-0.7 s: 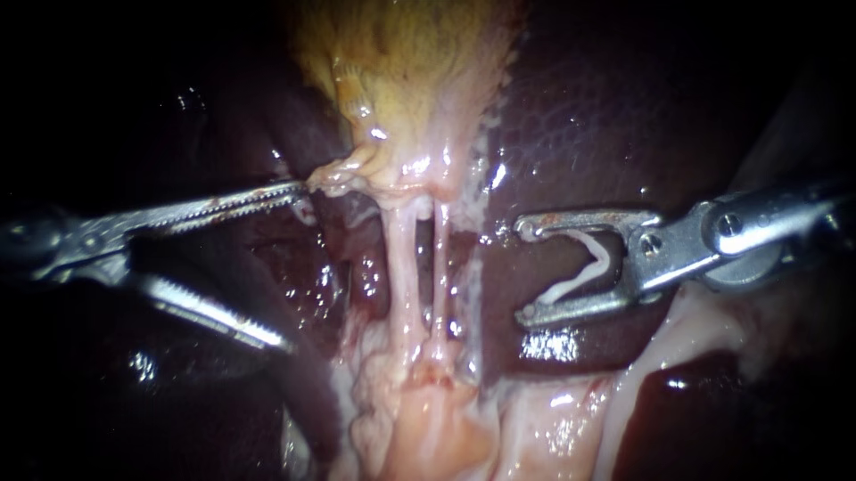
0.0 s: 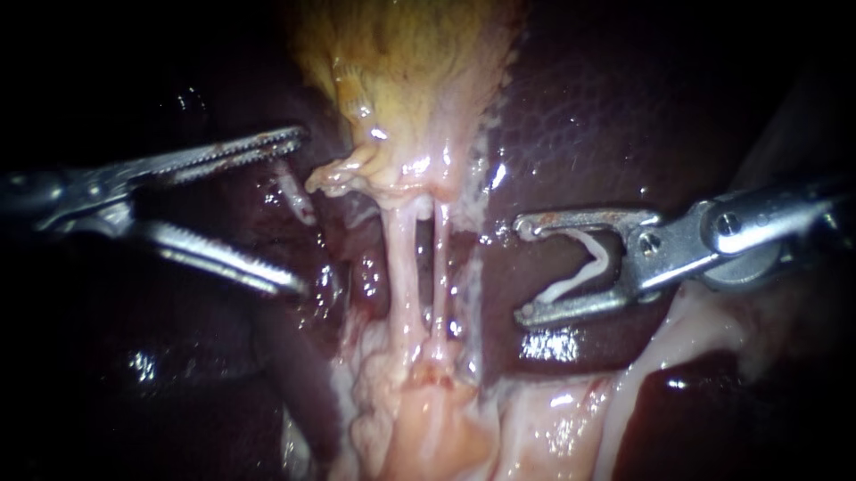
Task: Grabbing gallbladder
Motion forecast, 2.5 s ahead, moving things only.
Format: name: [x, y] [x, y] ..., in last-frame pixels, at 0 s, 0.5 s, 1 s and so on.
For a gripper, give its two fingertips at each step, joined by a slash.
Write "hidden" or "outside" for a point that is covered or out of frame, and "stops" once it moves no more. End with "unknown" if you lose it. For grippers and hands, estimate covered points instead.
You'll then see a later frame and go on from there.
yellow-green gallbladder: [409, 83] [412, 83] [412, 83] [403, 79] [392, 75] [385, 72]
left gripper: [304, 136]/[302, 289] [358, 128]/[368, 214] [367, 153]/[371, 183] [339, 145]/[342, 161] [301, 129]/[306, 141] [278, 119]/[284, 130]

